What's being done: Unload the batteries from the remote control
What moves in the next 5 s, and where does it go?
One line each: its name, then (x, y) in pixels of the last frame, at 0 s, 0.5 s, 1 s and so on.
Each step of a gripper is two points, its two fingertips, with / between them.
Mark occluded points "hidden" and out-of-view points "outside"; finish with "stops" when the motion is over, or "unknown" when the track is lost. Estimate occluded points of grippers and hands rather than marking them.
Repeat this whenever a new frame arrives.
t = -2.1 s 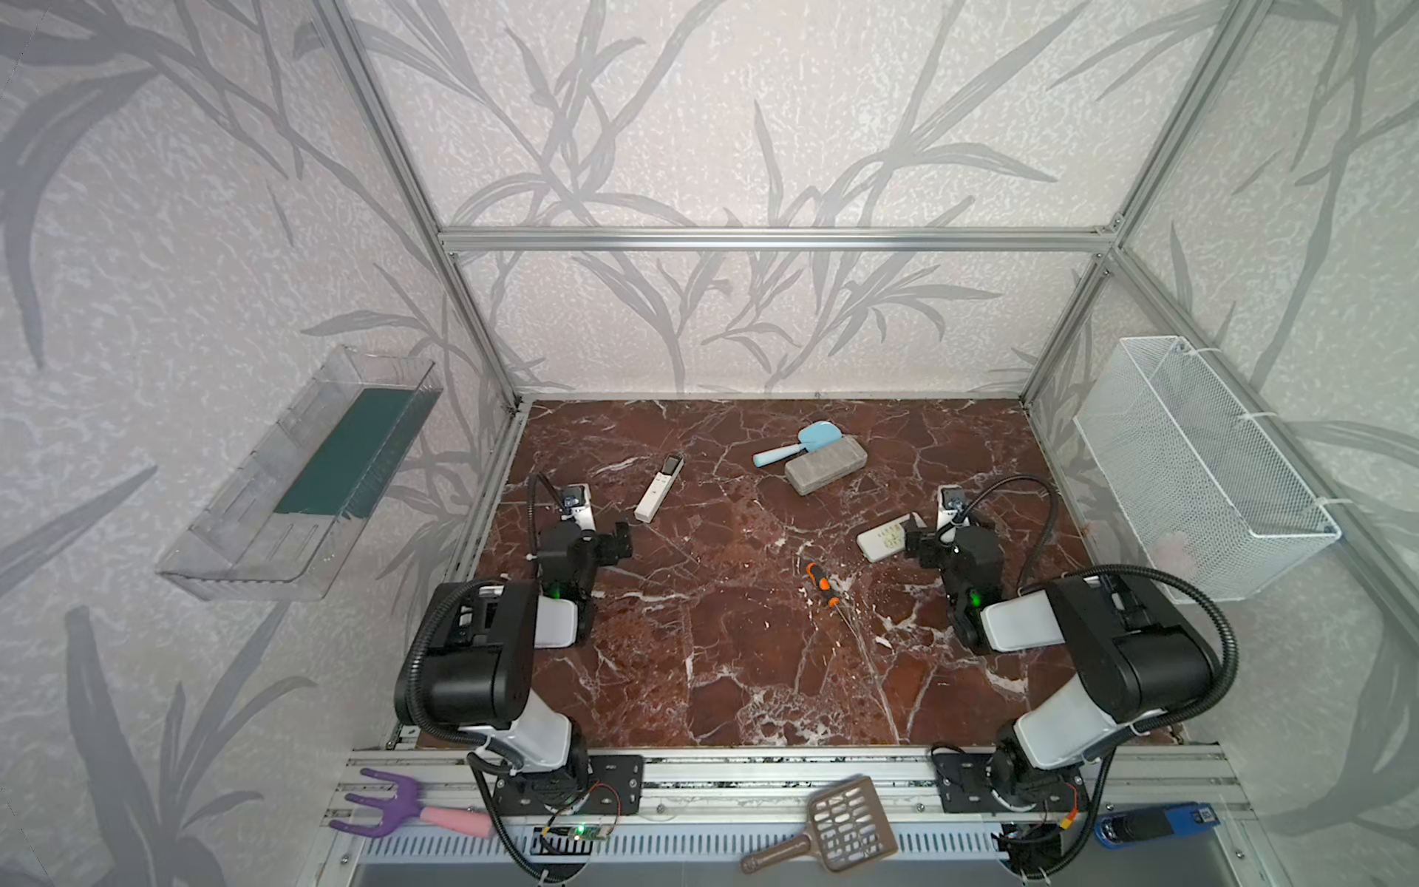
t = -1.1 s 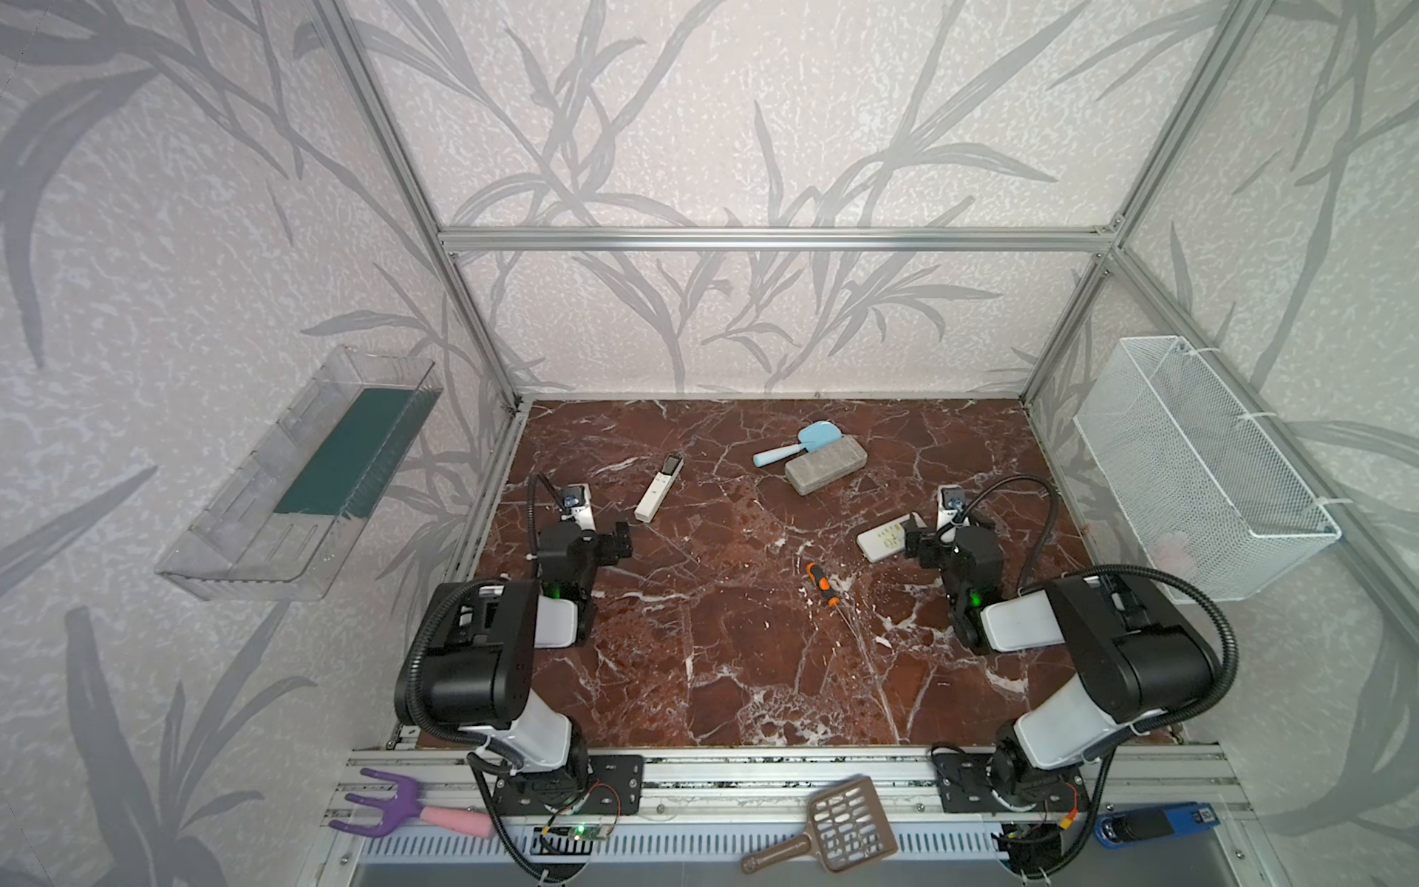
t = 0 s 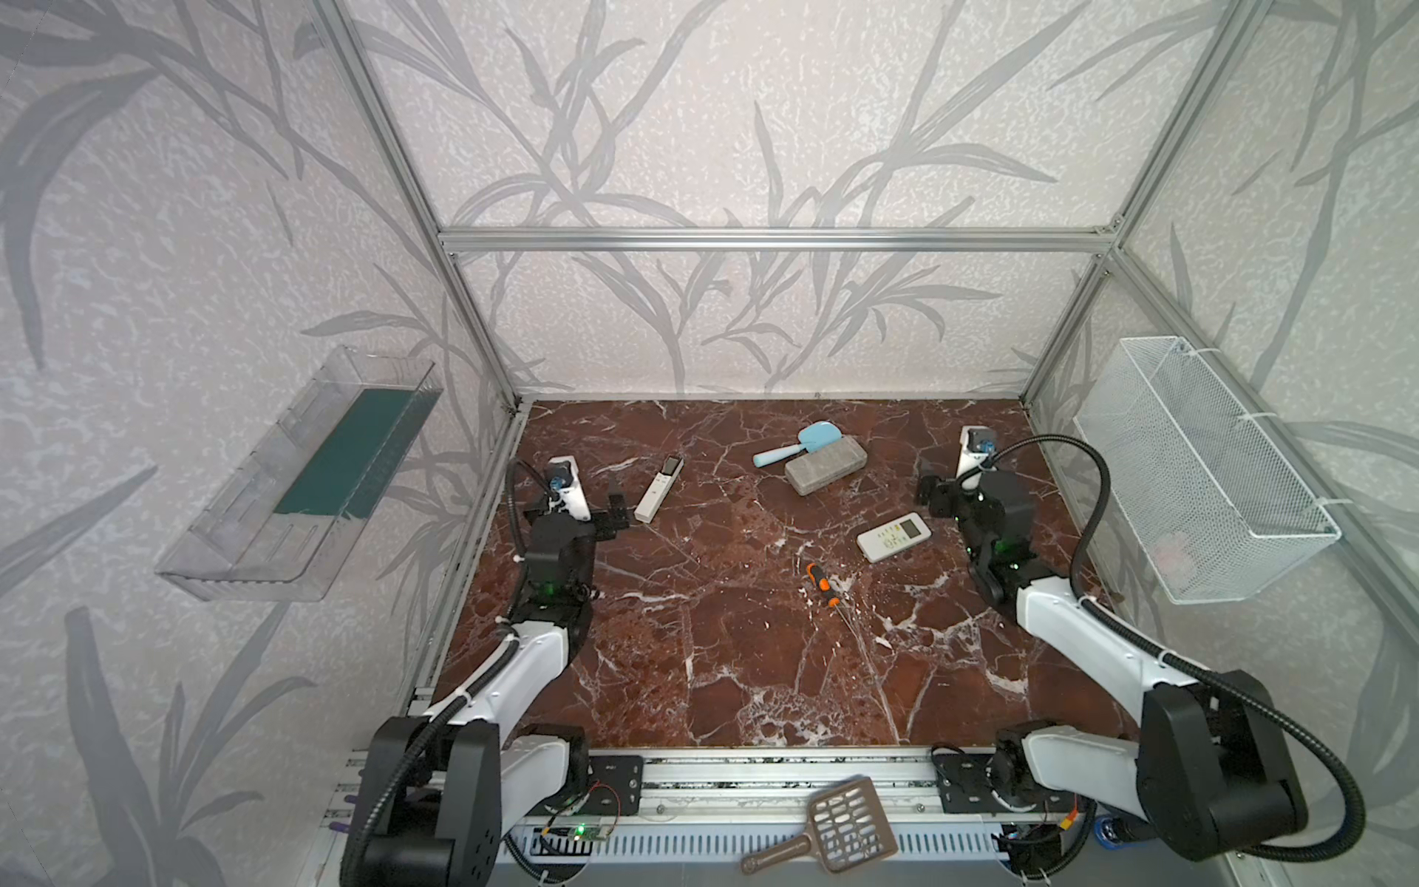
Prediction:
white remote control: (894, 537) (894, 537) (894, 537) (894, 537) (889, 535) (874, 535) (847, 521) (845, 523) (843, 523) (834, 517) (789, 507)
robot's left gripper: (554, 483)/(611, 476) (681, 468)/(724, 481) (844, 508)/(878, 544) (868, 522)/(900, 560) (871, 524)/(892, 545) (852, 535)/(874, 549) (829, 528)/(851, 534) (829, 529)/(850, 533) (824, 532)/(849, 537) (805, 510)/(840, 520) (713, 488)/(745, 473)
robot's right gripper: (919, 459)/(974, 459) (834, 505)/(881, 504) (930, 531)/(977, 557) (939, 536)/(986, 566) (936, 532)/(981, 563) (924, 523)/(954, 551) (876, 537)/(899, 567) (845, 508)/(865, 531) (838, 521)/(845, 527) (838, 511)/(846, 513) (775, 509)/(783, 505)

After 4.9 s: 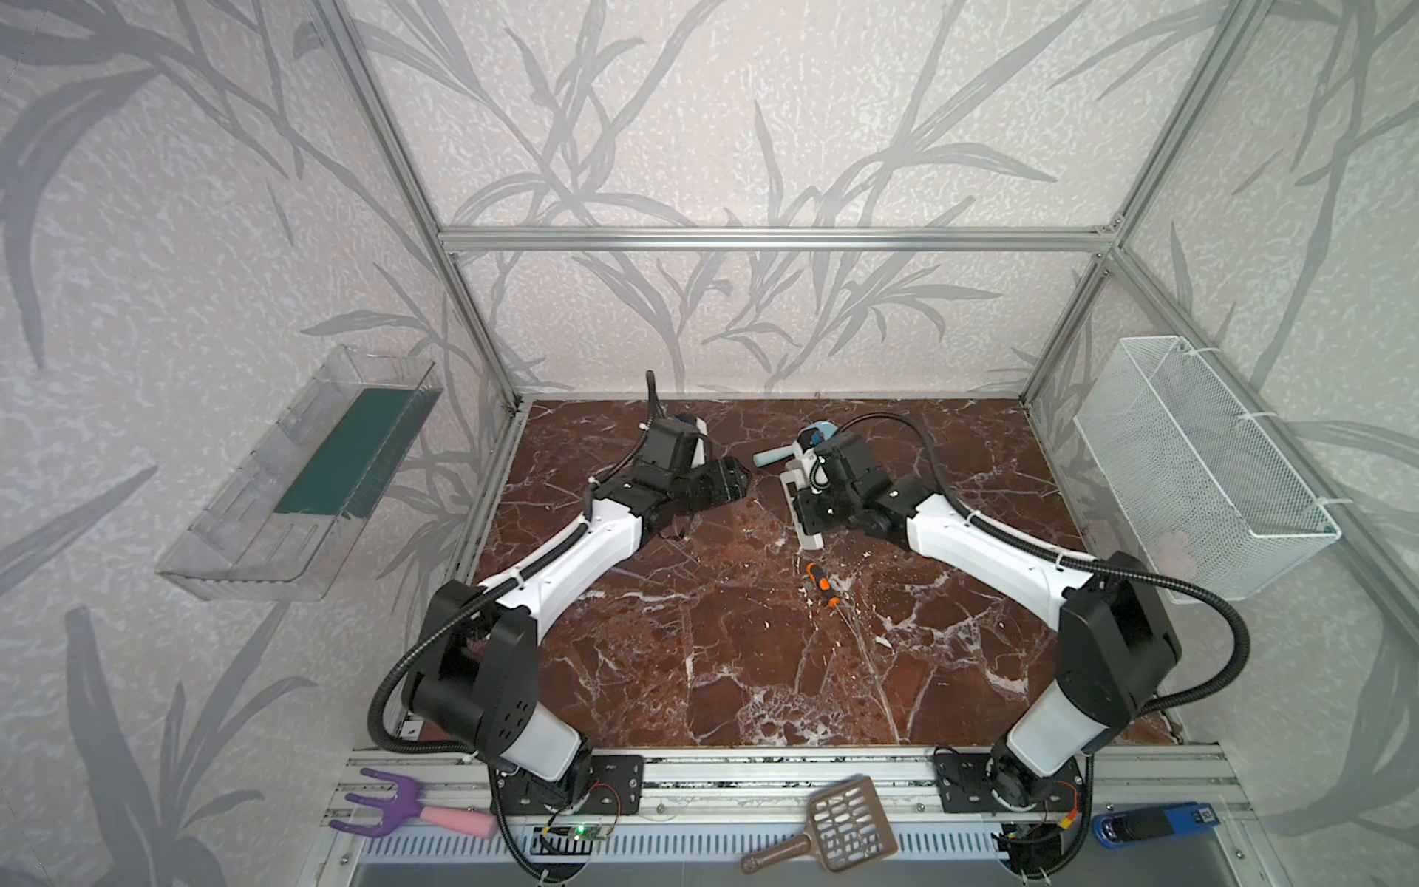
white remote control: (800, 508) (745, 503) (730, 510) (721, 523) (718, 526) (718, 528) (721, 528) (733, 529) stops
robot's left gripper: (718, 488)/(751, 476) (697, 505)/(721, 478) (698, 528)/(711, 495) (687, 508)/(696, 475) (694, 513)/(701, 485) (702, 514)/(706, 502) (712, 513)/(714, 506) (718, 507)/(722, 503) (718, 500)/(723, 499) (718, 507)/(723, 506) (707, 502)/(727, 493)
robot's right gripper: (794, 504)/(803, 501) (737, 503)/(743, 495) (728, 508)/(734, 501) (716, 527)/(722, 518) (714, 531)/(720, 522) (713, 527)/(718, 518) (701, 550)/(719, 511) (758, 515)/(783, 475) (745, 557)/(762, 509) (714, 555)/(726, 522) (713, 542)/(728, 512)

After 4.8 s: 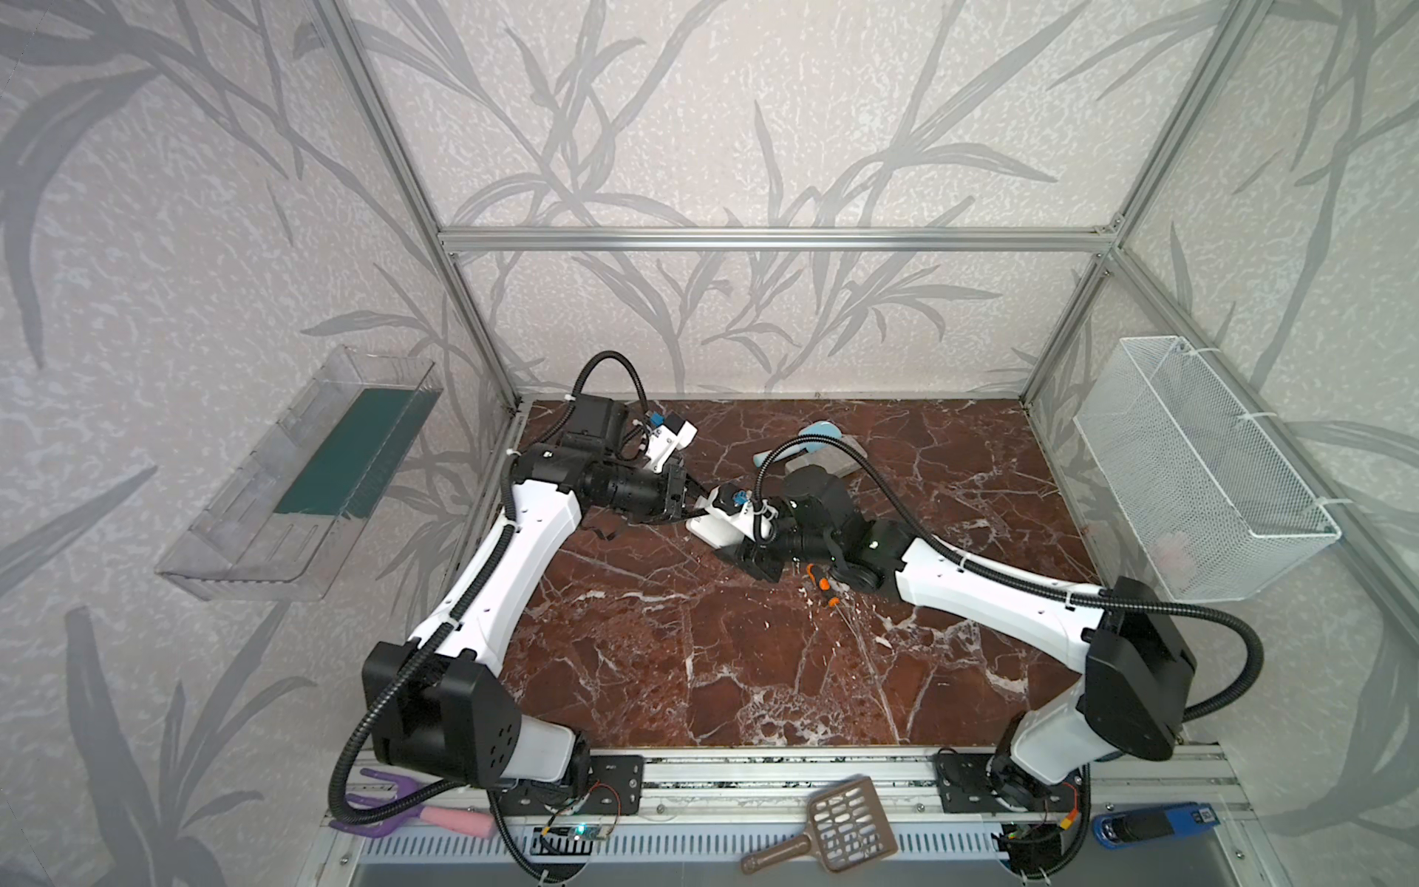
white remote control: (723, 530) (739, 504) (743, 496) (736, 497) (715, 496) (692, 483) stops
small white battery cover: hidden hidden hidden hidden (734, 519) (716, 501) stops
robot's left gripper: (716, 507)/(722, 506) (684, 497)/(703, 485) (724, 499)/(742, 492) (740, 491)/(744, 490) (698, 484)/(702, 482) (683, 468)/(685, 465) stops
robot's right gripper: (712, 553)/(724, 521) (727, 525)/(748, 502) (729, 516)/(751, 497) (726, 526)/(748, 507) (746, 498)/(776, 496) (723, 496)/(741, 506) (718, 493)/(733, 502) (715, 497)/(723, 503) (716, 496)/(720, 499) (713, 494)/(716, 497) (707, 485)/(708, 486)

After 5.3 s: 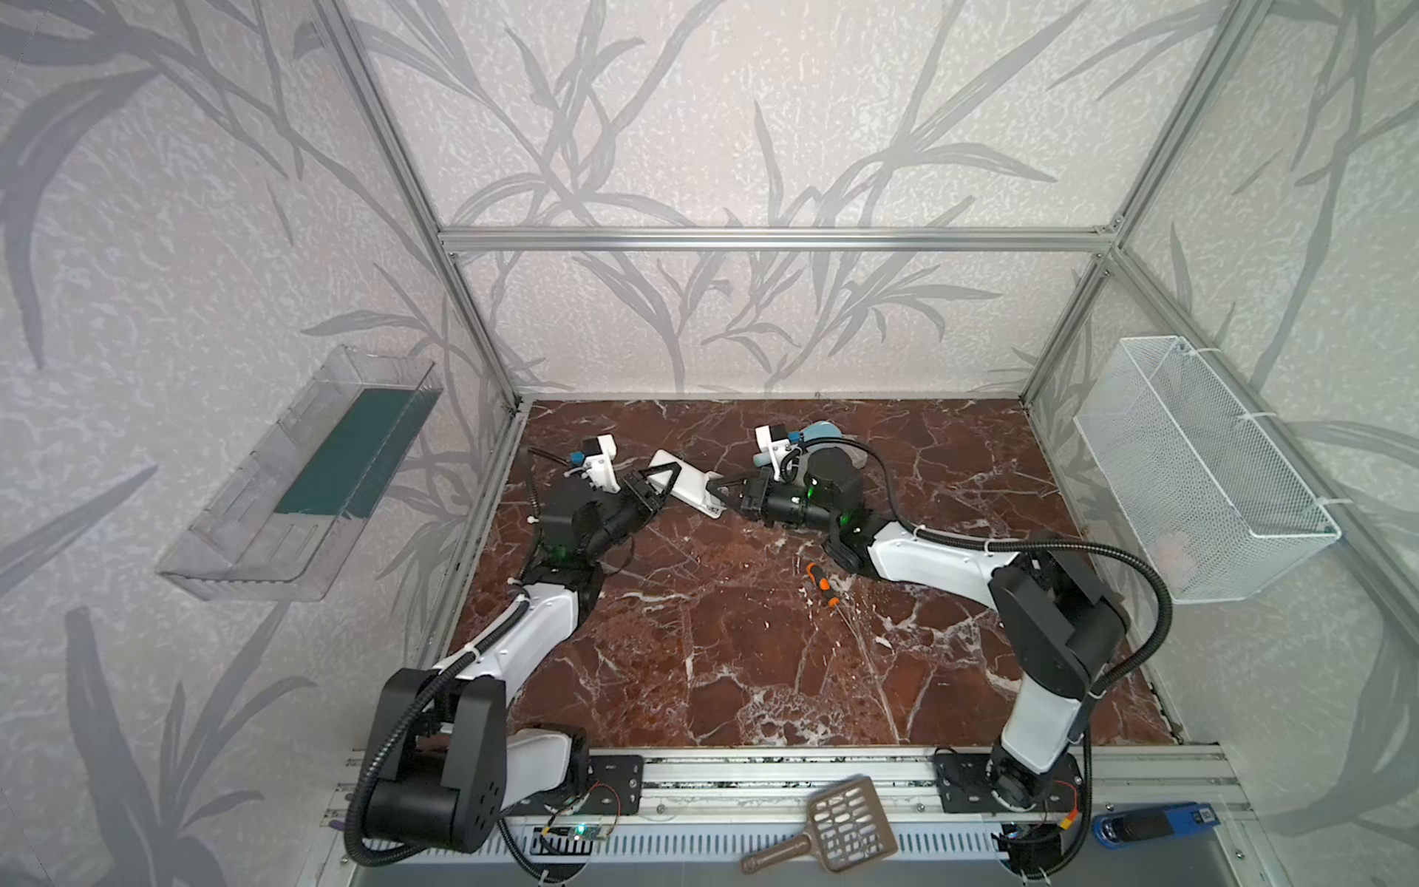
white remote control: (687, 483) (697, 504) (710, 528) (734, 558) (744, 565) stops
small white battery cover: (712, 499) (786, 500) (851, 506) (876, 525) (876, 523) hidden hidden (876, 523) hidden hidden hidden
orange and black screwdriver: (827, 588) (827, 588) (827, 588) (827, 588) (827, 588) (827, 588) (827, 588) hidden hidden hidden (838, 512)
robot's left gripper: (677, 470)/(679, 467) (684, 480)/(686, 476) (698, 514)/(701, 510) (722, 543)/(725, 540) (740, 552)/(744, 549) (726, 567)/(740, 558) (702, 567)/(718, 558) (726, 584)/(735, 578) (737, 571)/(744, 565) (722, 581)/(736, 574) (717, 532)/(731, 532)
robot's right gripper: (706, 487)/(706, 487) (762, 482)/(762, 483) (845, 512)/(847, 512) (863, 521)/(875, 521) (865, 519)/(884, 520) (819, 567)/(842, 564) (804, 589)/(828, 584) (811, 593)/(827, 589) (817, 592)/(826, 589) (823, 557)/(833, 555) (838, 519)/(847, 517)

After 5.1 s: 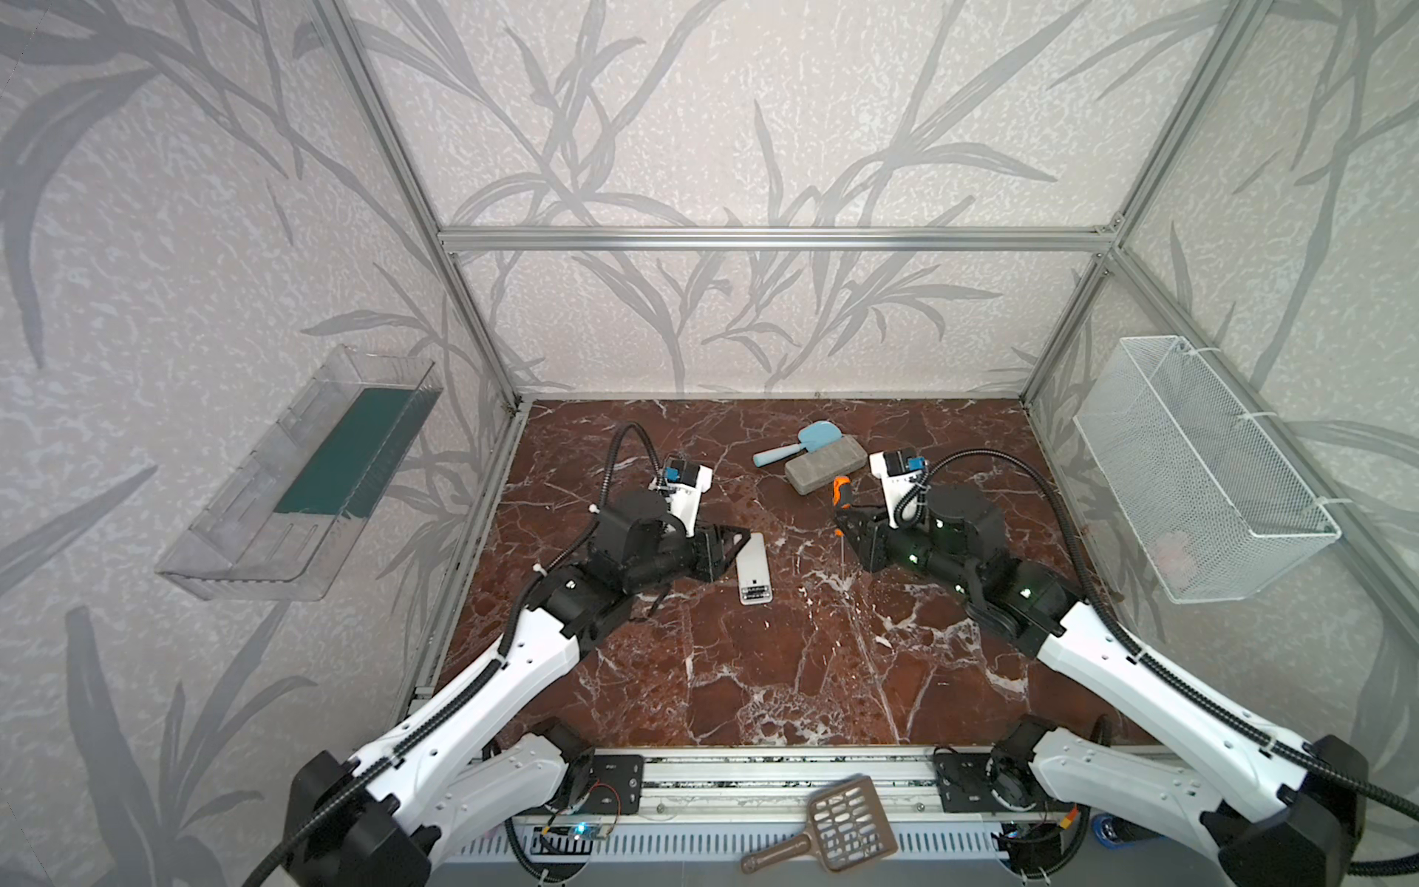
orange and black screwdriver: (838, 512) (821, 496) (810, 487) (800, 486) (803, 484) (805, 483) (796, 491) (787, 502) (787, 507) (789, 513) (783, 529)
robot's left gripper: (735, 531)/(750, 534) (790, 537)/(806, 550) (801, 528)/(818, 539) (807, 523)/(819, 531) (808, 520)/(815, 525) (815, 529)/(816, 530) (792, 529)/(792, 529) (777, 543)/(778, 543) (772, 542)/(773, 543) (770, 544)/(772, 546) (711, 536)/(740, 544)
robot's right gripper: (833, 513)/(841, 510) (811, 488)/(818, 486) (807, 479)/(813, 478) (795, 480)/(801, 477) (797, 479)/(802, 475) (801, 475)/(806, 472) (799, 480)/(816, 475) (778, 479)/(797, 478) (773, 488)/(789, 490) (768, 487)/(776, 488) (771, 518)/(781, 514)

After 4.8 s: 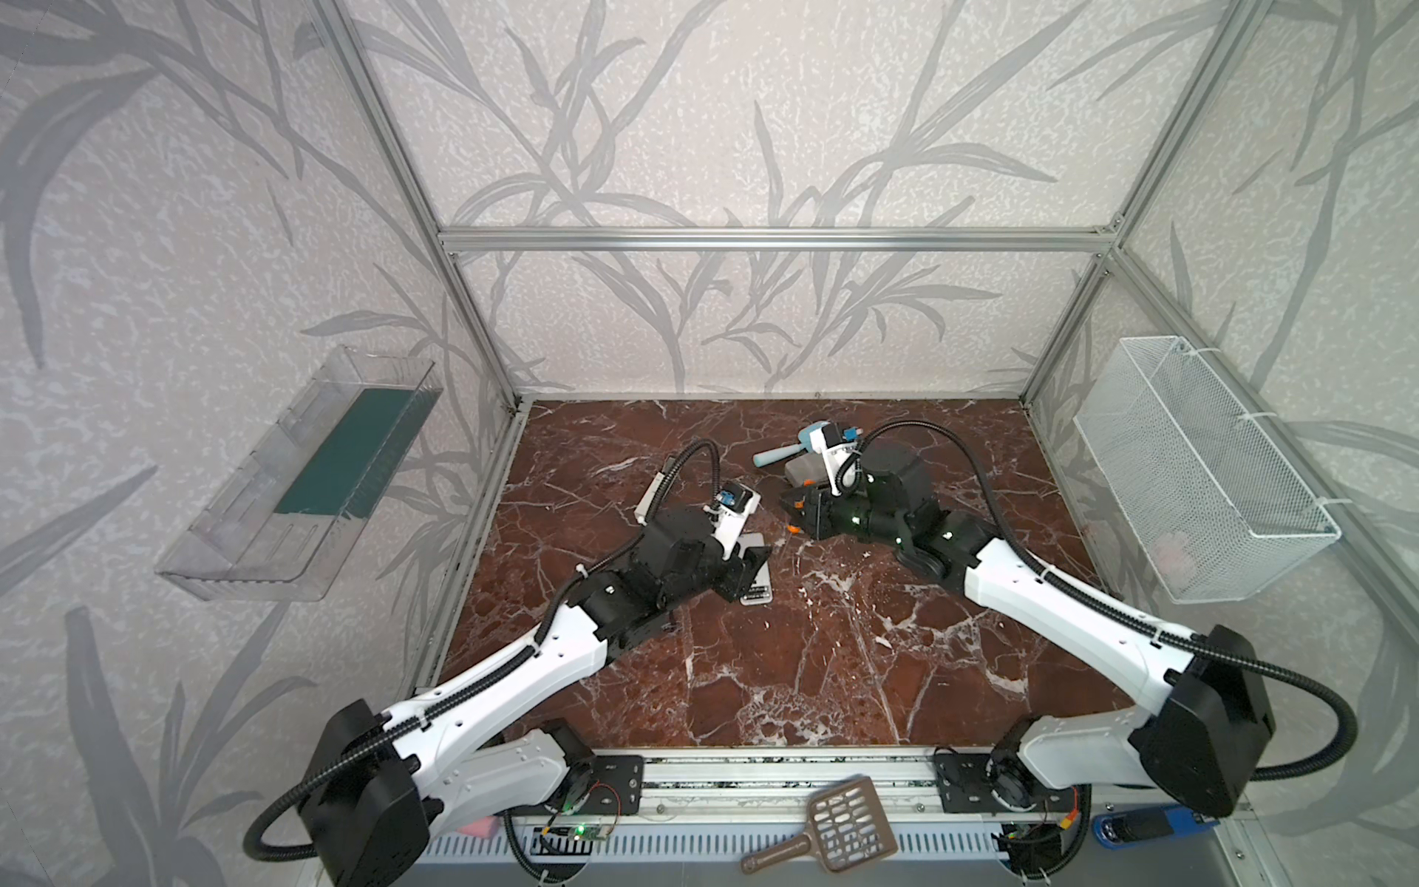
orange and black screwdriver: (792, 519) (765, 550) (770, 548) (778, 546) (772, 547) (774, 541) (771, 546) (770, 545) (777, 543) (784, 541) (796, 537)
robot's left gripper: (740, 530)/(767, 548) (713, 586)/(732, 581) (740, 587)/(747, 583) (747, 587)/(753, 582) (747, 589)/(753, 584) (747, 588)/(753, 584) (747, 588)/(753, 584) (747, 588)/(753, 584) (756, 596)/(762, 592) stops
robot's right gripper: (777, 499)/(786, 497) (745, 552)/(755, 545) (754, 537)/(765, 531) (762, 534)/(772, 528) (756, 534)/(765, 527) (757, 529)/(766, 523) (752, 535)/(762, 528) (750, 538)/(758, 531) (753, 536)/(762, 529) (762, 529)/(772, 524) (772, 524)/(782, 522)

